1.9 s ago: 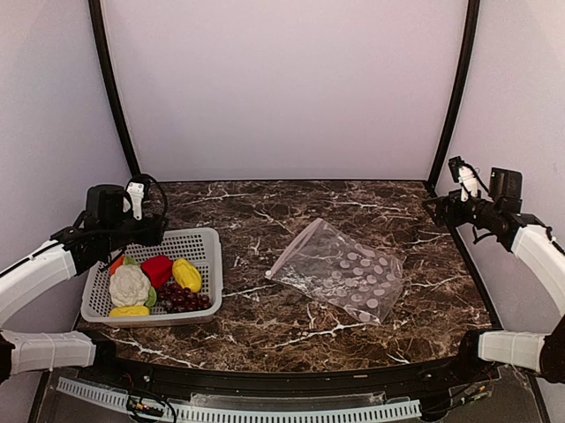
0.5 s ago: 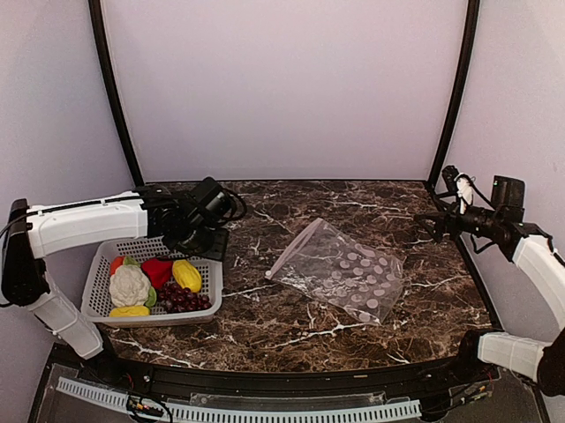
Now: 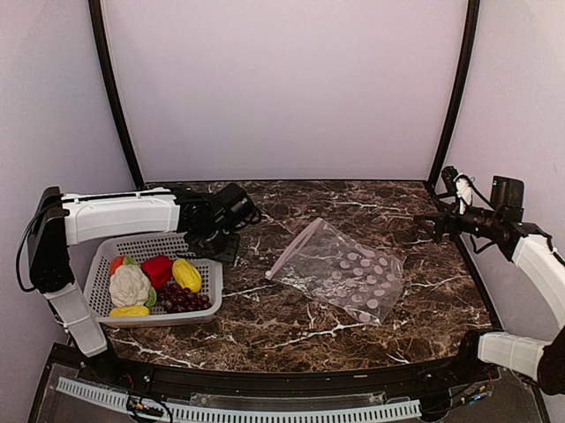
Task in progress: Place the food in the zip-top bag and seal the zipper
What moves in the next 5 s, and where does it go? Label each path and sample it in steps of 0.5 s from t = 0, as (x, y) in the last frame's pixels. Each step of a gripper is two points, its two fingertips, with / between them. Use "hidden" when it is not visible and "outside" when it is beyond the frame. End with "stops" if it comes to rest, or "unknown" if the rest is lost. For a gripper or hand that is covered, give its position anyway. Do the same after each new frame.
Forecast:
white perforated basket: (154, 277) (158, 276) (172, 271) (229, 268) (226, 268) stops
clear dotted zip-top bag: (340, 271) (340, 271) (340, 271) (342, 271) (342, 271) (342, 271) (342, 271) (343, 270) (343, 270) (343, 261) (341, 255)
red bell pepper: (156, 271) (160, 270) (182, 260) (249, 267) (249, 274) (249, 274) (249, 275) (250, 279) stops
white cauliflower with green leaves: (132, 286) (134, 285) (152, 267) (221, 248) (222, 250) (222, 250) (224, 250) (230, 250) stops
orange toy pumpkin: (122, 267) (124, 265) (152, 247) (241, 237) (246, 238) (246, 238) (249, 239) (256, 241) stops
large yellow vegetable: (186, 275) (190, 274) (208, 272) hidden (242, 305) (242, 305) (240, 305) (237, 308) stops
small yellow corn: (129, 312) (132, 310) (143, 292) hidden hidden hidden (198, 257) (203, 254) stops
purple grape bunch: (183, 299) (185, 298) (194, 295) (210, 300) (208, 297) stops
robot's left gripper: (215, 253)/(227, 256) (217, 253)/(233, 258) (239, 262)/(248, 266) (258, 314)/(262, 321) (215, 244)/(240, 270) (161, 250)/(179, 251) (169, 266)/(177, 266) (172, 258)/(185, 260) (160, 239)/(181, 242) (162, 239)/(182, 242) (174, 233)/(194, 235)
robot's right gripper: (416, 218)/(434, 199) (415, 219)/(434, 200) (415, 219)/(434, 201) (414, 220)/(433, 202) (413, 223)/(430, 205) (410, 224)/(427, 207) (410, 224)/(427, 207) (399, 232)/(412, 214) (356, 309)/(356, 284) (352, 307)/(353, 291) (379, 257)/(379, 257)

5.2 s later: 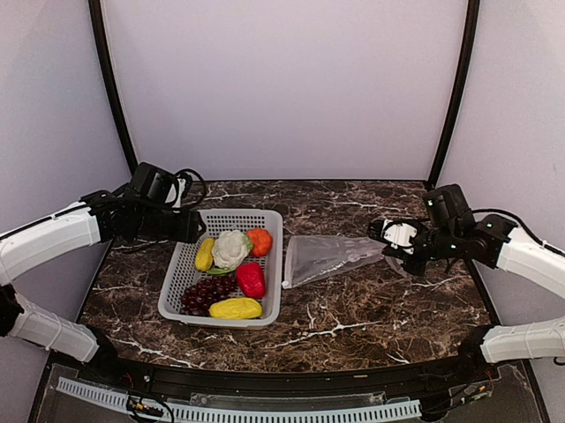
clear dotted zip-top bag: (340, 256) (361, 256) (371, 256) (371, 256) (372, 255) (374, 237) (374, 208) (356, 204) (346, 209) (345, 208) (336, 207)
robot's left gripper: (186, 227)/(206, 229) (219, 231)/(237, 235) (213, 233)/(232, 238) (204, 234)/(224, 238) (199, 236)/(219, 239) (199, 240)/(219, 242) (232, 228)/(251, 230) (301, 217)/(321, 216) (319, 214)/(336, 208) (327, 214)/(327, 214) (332, 205)/(332, 205)
robot's right gripper: (384, 252)/(384, 252) (422, 259)/(424, 245) (367, 247)/(374, 226) (345, 290)/(350, 267) (345, 289)/(352, 268) (360, 259)/(361, 254) (373, 203)/(373, 202) (353, 207)/(353, 206) (346, 213)/(346, 212) (354, 203)/(355, 202) (348, 216)/(359, 204)

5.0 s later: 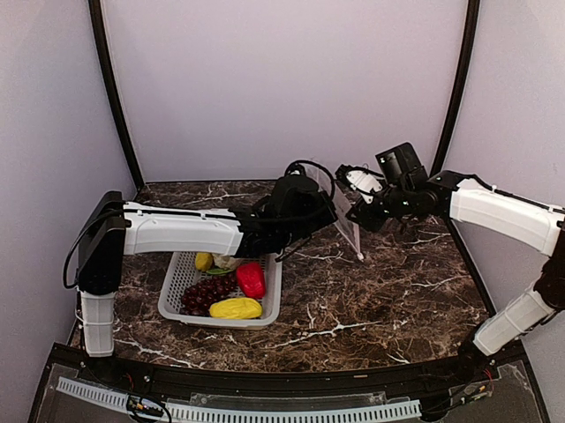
clear dotted zip-top bag: (336, 207) (342, 205) (347, 201) (359, 187) (379, 171) (372, 206) (368, 215) (365, 215) (363, 216) (361, 208) (358, 193)
red bell pepper: (251, 280) (251, 280) (251, 280) (251, 280) (251, 280) (251, 280) (251, 280) (251, 280) (250, 277) (252, 257) (280, 222)
robot's left gripper: (332, 205)/(332, 205) (335, 205)/(335, 205) (330, 214)/(330, 214) (330, 217)/(350, 215) (260, 213)/(285, 217) (217, 246)/(242, 254) (225, 261)/(250, 263) (237, 279)/(261, 276) (242, 282)/(260, 280) (234, 260)/(253, 259) (273, 224)/(291, 223)
robot's right gripper: (348, 216)/(359, 204) (349, 205)/(355, 199) (371, 175)/(371, 174) (378, 176)/(378, 176) (408, 142)/(408, 141) (379, 210)/(379, 209) (373, 218)/(373, 217) (372, 218)/(373, 218) (373, 220)/(373, 220) (373, 220)/(374, 219) (370, 185)/(370, 185)

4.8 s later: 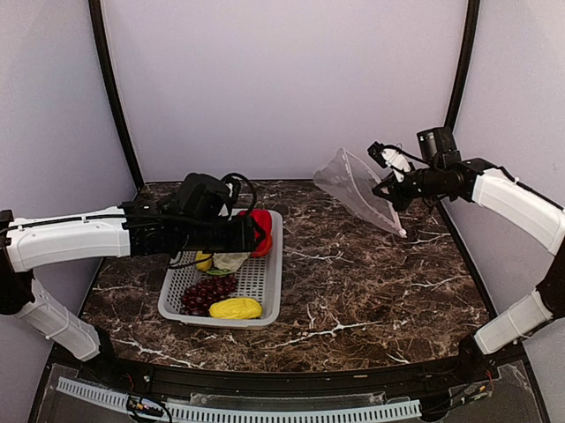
clear dotted zip-top bag: (358, 189) (358, 199) (362, 202) (359, 206) (359, 207) (359, 208) (370, 211) (372, 211) (370, 204) (367, 177) (358, 192)
red bell pepper: (255, 229) (331, 208) (360, 207) (347, 201) (342, 195) (341, 203) (343, 201) (365, 213) (387, 224) (375, 201) (368, 207)
robot's left gripper: (246, 237)/(265, 235) (329, 215)/(344, 215) (354, 216)/(367, 210) (345, 215)/(357, 207) (336, 204)/(347, 195) (334, 216)/(347, 207) (339, 210)/(351, 199) (342, 211)/(359, 198) (343, 207)/(360, 200) (240, 201)/(267, 212) (217, 229)/(244, 249)
robot's right gripper: (374, 192)/(374, 191) (358, 191)/(358, 191) (359, 194)/(359, 194) (361, 196)/(361, 196) (358, 201)/(359, 201) (358, 195)/(358, 195) (352, 200)/(352, 199) (365, 196)/(366, 195) (376, 186)/(376, 186) (377, 186)/(377, 186) (367, 196)/(368, 196)

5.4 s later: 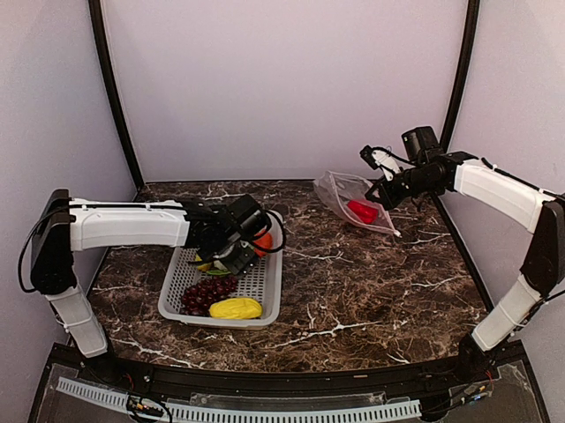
white cauliflower with green leaves: (230, 252) (229, 252) (226, 251) (225, 250) (225, 250) (224, 245) (222, 239) (229, 228) (281, 212) (328, 198) (319, 196)
robot's left gripper: (224, 242)/(248, 264) (220, 242)/(241, 264) (221, 242)/(236, 256) (222, 233)/(236, 242) (219, 236)/(245, 256) (216, 236)/(237, 254) (218, 239)/(228, 247) (215, 221)/(227, 227) (260, 200)/(271, 202) (313, 197)/(321, 196) (305, 196)/(313, 193)
robot's right gripper: (367, 197)/(367, 196) (365, 198)/(365, 198) (362, 201)/(362, 201) (362, 202)/(362, 202) (361, 202)/(362, 202) (361, 203)/(361, 203) (359, 206)/(359, 206) (359, 206)/(359, 206) (355, 196)/(356, 196) (347, 197)/(347, 197) (348, 195)/(349, 195)

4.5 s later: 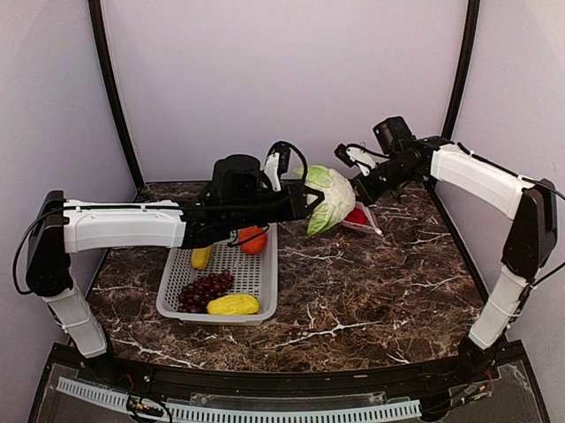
clear dotted zip-top bag: (350, 206) (350, 205) (350, 204) (353, 205) (354, 206) (354, 206) (355, 205) (356, 207) (359, 207) (366, 206) (371, 211)
red bell pepper: (353, 216) (353, 215) (356, 216) (360, 220) (363, 223) (364, 224) (364, 226) (365, 227) (367, 227) (376, 226) (393, 223)
white cauliflower with green leaves: (328, 198) (319, 196) (327, 198) (335, 205) (340, 210) (340, 214) (341, 218) (341, 220) (343, 221) (351, 222) (368, 220)
robot's left gripper: (313, 197)/(321, 196) (305, 196)/(313, 193) (319, 199)/(327, 195) (320, 212)/(327, 209) (328, 209)/(334, 205) (326, 206)/(339, 193) (326, 202)/(344, 189) (317, 209)/(332, 202) (331, 214)/(331, 214) (347, 208)/(353, 204) (299, 192)/(323, 193)
robot's right gripper: (347, 197)/(347, 197) (348, 195)/(349, 195) (349, 194)/(350, 194) (349, 186)/(349, 186) (346, 187)/(346, 187) (344, 191)/(345, 190) (355, 181)/(355, 181) (351, 182)/(351, 182) (354, 187)/(354, 187) (374, 159)/(375, 158) (394, 130)/(395, 130)

